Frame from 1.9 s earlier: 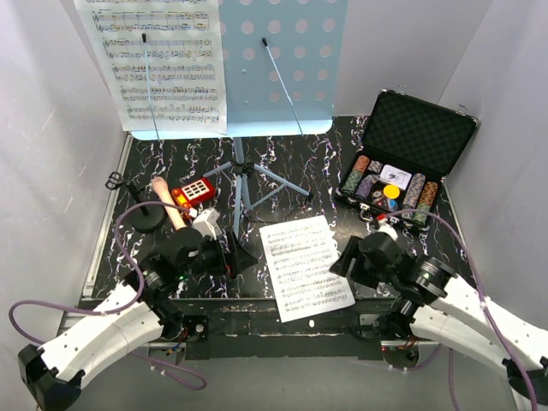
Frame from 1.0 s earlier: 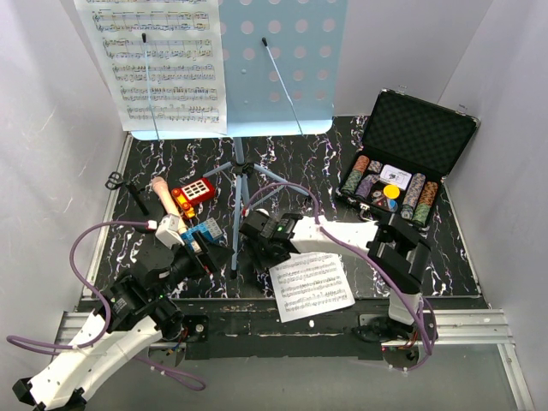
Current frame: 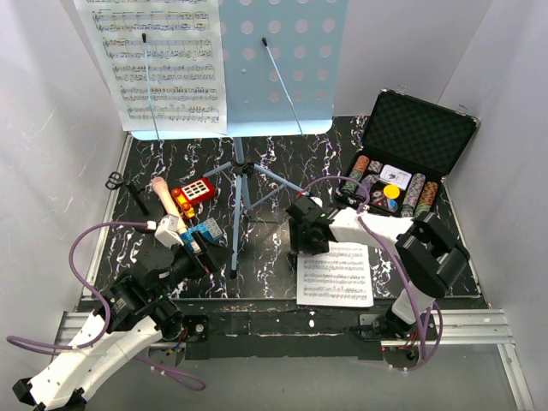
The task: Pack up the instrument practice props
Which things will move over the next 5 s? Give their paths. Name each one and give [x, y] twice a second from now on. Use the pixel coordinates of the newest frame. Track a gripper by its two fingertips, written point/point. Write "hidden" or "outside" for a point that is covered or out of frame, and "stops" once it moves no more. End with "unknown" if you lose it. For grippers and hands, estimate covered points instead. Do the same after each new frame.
white sheet music page: [334, 259] [354, 253] [342, 264] [342, 264] [333, 260] stops
robot's left gripper: [212, 256]/[232, 249] [212, 256]/[232, 249] [212, 256]/[232, 249] [212, 256]/[232, 249] [212, 256]/[232, 249] [210, 254]/[230, 247] [166, 199]/[192, 196] [141, 110]/[180, 112] [116, 123]/[147, 131] [104, 128]/[136, 130] [81, 122]/[108, 117]
robot's right gripper: [296, 254]/[313, 253] [316, 248]/[335, 249] [297, 254]/[317, 252] [320, 250]/[340, 251] [311, 242]/[330, 246] [301, 228]/[322, 228] [270, 217]/[287, 203] [244, 163]/[263, 147] [236, 140]/[258, 124] [222, 137]/[245, 121] [219, 131]/[243, 116]

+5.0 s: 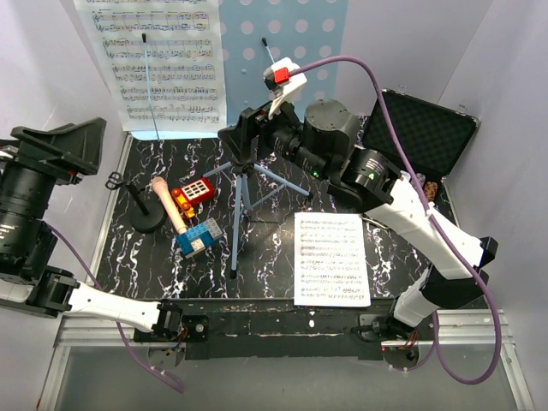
robot's left gripper: [78, 122]/[106, 116] [86, 117]/[126, 111] [204, 111]/[264, 129] [191, 42]/[254, 49] [150, 54]/[214, 49] [127, 100]/[182, 88] [83, 113]/[128, 97] [172, 94]/[236, 96] [151, 76]/[211, 71] [186, 141]/[235, 145] [143, 164]/[190, 161]
robot's right gripper: [219, 132]/[243, 116] [218, 133]/[242, 118] [246, 151]/[269, 133] [259, 155]/[284, 132] [264, 156]/[289, 133] [263, 158]/[288, 135] [254, 161]/[278, 138] [252, 161]/[276, 139] [268, 157]/[293, 134] [284, 170]/[309, 147] [280, 171]/[305, 149]

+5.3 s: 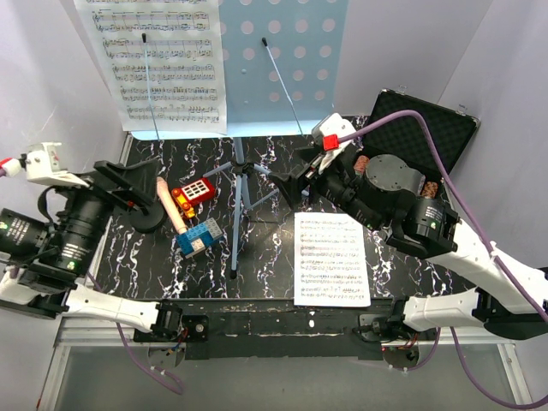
robot's left gripper: [126, 163]/[159, 158] [117, 153]/[146, 153] [79, 138]/[104, 138] [43, 137]/[66, 130] [40, 136]/[72, 132] [45, 146]/[71, 140] [46, 143]/[67, 137] [95, 142]/[127, 142] [165, 118]/[211, 128] [108, 42]/[170, 49] [91, 69]/[143, 73]
robot's right gripper: [269, 173]/[293, 151] [253, 162]/[277, 141] [243, 154]/[266, 135] [238, 148]/[262, 128] [238, 148]/[262, 129] [238, 149]/[262, 130] [235, 150]/[259, 130] [236, 151]/[259, 132] [256, 153]/[280, 133] [292, 163]/[316, 141] [289, 171]/[313, 149]

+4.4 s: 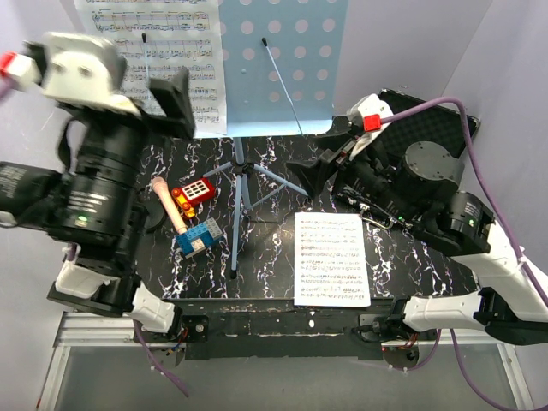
robot's left gripper: [130, 58]/[189, 66] [89, 58]/[147, 65] [66, 90]/[108, 86] [13, 92]/[49, 78] [85, 81]/[130, 78] [176, 127]/[225, 130] [239, 150]/[278, 172] [270, 153]/[309, 177] [243, 154]/[297, 169] [152, 118]/[209, 107] [164, 126]/[222, 123]
robot's right gripper: [287, 161]/[311, 139] [292, 171]/[316, 149] [290, 170]/[315, 149] [299, 173]/[323, 151] [292, 176]/[316, 152] [287, 175]/[310, 150] [286, 178]/[309, 152] [303, 162]/[331, 139] [316, 154]/[346, 134] [324, 163]/[354, 143] [314, 167]/[343, 147]

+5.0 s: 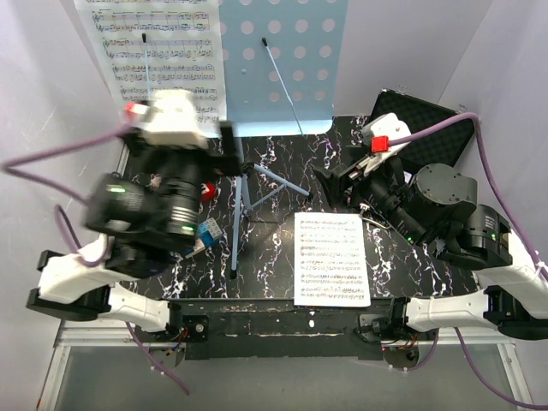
robot's left gripper: [172, 128]/[229, 126] [135, 127]/[191, 122] [147, 138]/[203, 142] [182, 173]/[226, 181] [145, 178]/[184, 179] [143, 173]/[169, 175] [147, 169]/[166, 173] [137, 162]/[157, 166] [117, 156]/[141, 159] [111, 161]/[137, 163] [167, 183]/[198, 191]
robot's right gripper: [314, 167]/[343, 147] [290, 169]/[318, 147] [282, 167]/[309, 146] [275, 167]/[301, 145] [263, 170]/[288, 147] [241, 169]/[266, 147] [229, 155]/[252, 138] [227, 139]/[248, 127] [218, 139]/[238, 127] [234, 154]/[255, 141] [255, 199]/[273, 180]

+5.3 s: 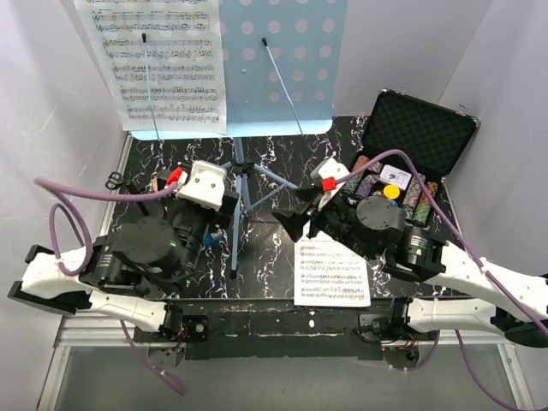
light blue tripod music stand: [238, 113] [238, 113] [238, 113] [238, 113] [238, 113] [238, 113] [238, 113] [240, 112] [254, 105] [266, 101] [269, 102]
white sheet music page: [158, 63] [158, 63] [158, 63] [158, 63] [158, 63] [158, 63] [158, 63] [161, 62] [180, 56] [195, 52] [197, 54]
robot's left gripper: [196, 170]/[229, 181] [246, 122]/[279, 132] [242, 125]/[264, 128] [234, 135]/[257, 137] [246, 150]/[269, 154] [224, 178]/[246, 183] [238, 188]/[258, 194] [230, 187]/[251, 193] [227, 189]/[247, 194] [222, 190]/[243, 194] [206, 189]/[229, 192]
robot's right gripper: [272, 209]/[291, 190] [314, 174]/[341, 161] [353, 167]/[384, 158] [349, 170]/[379, 161] [330, 176]/[359, 165] [278, 225]/[299, 212] [229, 240]/[249, 228] [229, 225]/[242, 221] [247, 218]/[247, 218] [258, 212]/[259, 212] [270, 215]/[270, 214]

